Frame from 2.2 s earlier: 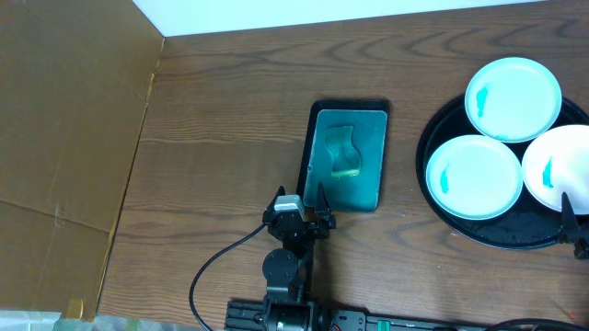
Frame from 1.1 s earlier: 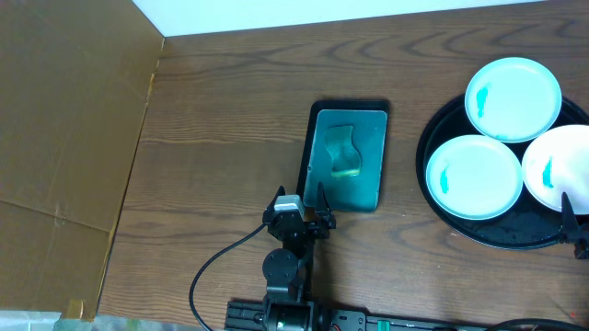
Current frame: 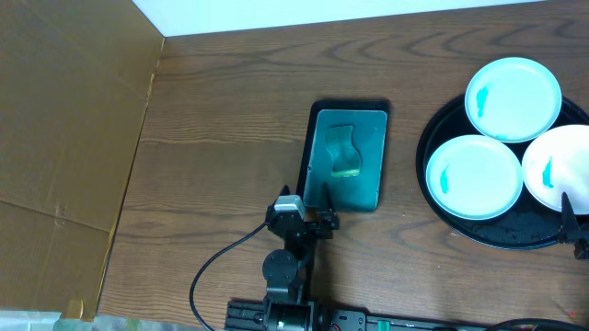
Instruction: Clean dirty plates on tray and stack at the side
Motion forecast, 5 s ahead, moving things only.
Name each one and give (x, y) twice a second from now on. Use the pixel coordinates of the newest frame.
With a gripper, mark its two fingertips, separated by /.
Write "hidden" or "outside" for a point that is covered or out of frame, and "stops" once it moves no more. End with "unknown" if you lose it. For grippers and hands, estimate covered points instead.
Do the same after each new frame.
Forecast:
left gripper: (285, 185)/(326, 183) (293, 164)/(332, 161) (300, 143)/(339, 138) (309, 127)/(346, 121) (319, 129)/(355, 125) (323, 146)/(359, 141) (324, 161)/(359, 154) (327, 160)/(358, 153) (328, 141)/(363, 135) stops

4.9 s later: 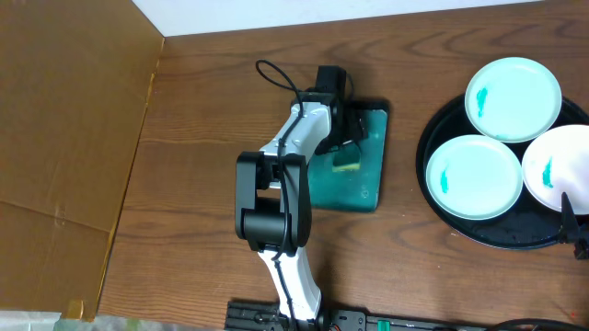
green and yellow sponge: (344, 147) (344, 147) (344, 147) (344, 146) (340, 138) (337, 136) (340, 153) (341, 151) (341, 148) (358, 148) (432, 152)
left gripper: (329, 141)/(362, 136) (333, 141)/(356, 139) (336, 142)/(354, 141) (336, 143)/(353, 142) (332, 134)/(349, 133) (328, 131)/(345, 130) (332, 147)/(348, 146) (332, 145)/(349, 144) (333, 143)/(350, 142) (350, 143)/(367, 143) (424, 142)/(442, 150)

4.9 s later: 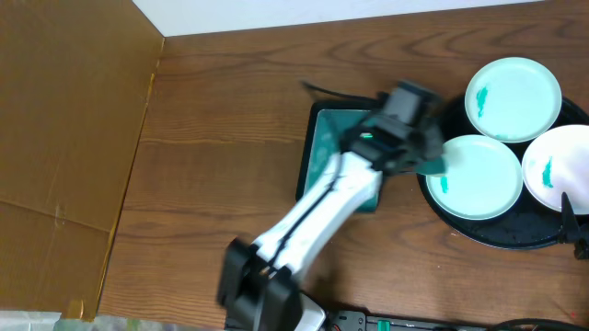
green and yellow sponge: (427, 149) (453, 162) (469, 170) stops
left gripper: (420, 140)/(435, 147) (443, 153)/(466, 161) (429, 124)/(459, 136) (364, 104)/(398, 115) (339, 103)/(374, 112) (339, 103)/(374, 112) (339, 103)/(374, 112) (339, 103)/(374, 112) (339, 104)/(374, 113) (341, 105)/(376, 114) (351, 109)/(386, 119)
right gripper: (564, 192)/(587, 191) (564, 192)/(587, 191) (564, 192)/(587, 191) outside (584, 154)/(587, 143) (563, 149)/(572, 137) (527, 141)/(543, 129) (498, 138)/(520, 126) (500, 152)/(522, 141) (500, 158)/(522, 148) (503, 162)/(521, 155)

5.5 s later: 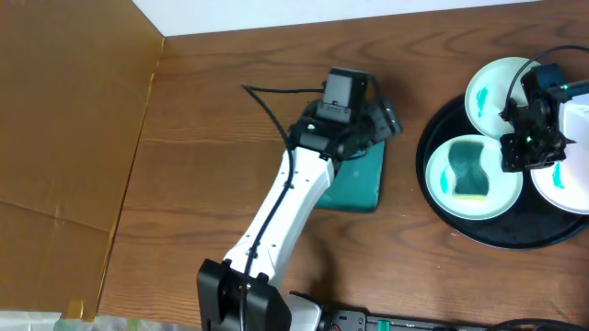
green and yellow sponge: (468, 170) (467, 169) (466, 168) (466, 168) (466, 168) (468, 170) (465, 167) (456, 157) (458, 164) (458, 170) (456, 169)
left gripper: (361, 113)/(397, 124) (398, 134)/(432, 145) (436, 154)/(467, 166) (451, 162)/(481, 173) (456, 165)/(478, 172) (459, 166)/(478, 173) (458, 164)/(474, 172) (449, 153)/(466, 161) (448, 156)/(470, 165) (439, 157)/(467, 168) (435, 156)/(465, 167)

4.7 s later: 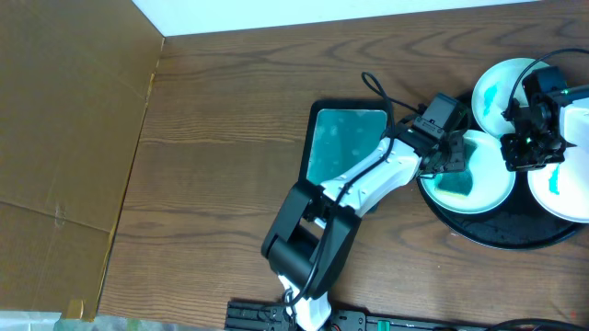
green and yellow sponge: (456, 169) (456, 169) (457, 170) (458, 172) (458, 173) (449, 169) (438, 153) (431, 144) (424, 139) (414, 132) (381, 135)
mint green plate: (467, 172) (467, 172) (467, 172) (467, 172) (467, 172) (467, 171) (464, 169) (465, 170) (466, 171) (467, 172) (475, 150)
left gripper: (432, 154)/(461, 165) (439, 160)/(471, 171) (446, 165)/(473, 174) (450, 166)/(471, 174) (452, 167)/(470, 175) (444, 164)/(461, 172) (432, 148)/(449, 156) (424, 140)/(441, 147) (418, 133)/(434, 141) (408, 127)/(424, 134) (374, 129)/(391, 135)
right gripper: (507, 164)/(515, 160) (507, 164)/(515, 160) (507, 164)/(515, 160) (507, 164)/(515, 160) (507, 164)/(515, 160) (507, 164)/(515, 160) (505, 164)/(513, 161) (505, 164)/(513, 160) (506, 163)/(514, 160) (507, 162)/(515, 158) (499, 139)/(507, 136)

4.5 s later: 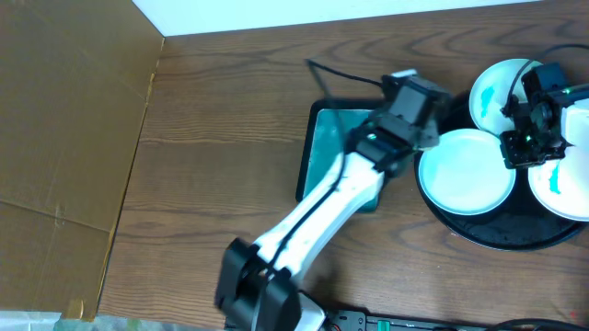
green and yellow sponge: (414, 132) (381, 135) (348, 138) (316, 141) stops
mint green plate: (467, 172) (475, 150) (484, 127) (492, 105) (497, 99) (549, 69) hidden hidden hidden hidden hidden
left gripper: (408, 127)/(424, 134) (374, 129)/(391, 135) (341, 132)/(358, 135) (307, 134)/(325, 135) stops
right gripper: (507, 162)/(515, 158) (499, 139)/(507, 136) (492, 117)/(499, 113) (484, 95)/(491, 91) (490, 102)/(497, 97) outside outside outside outside outside (546, 94)/(563, 94)

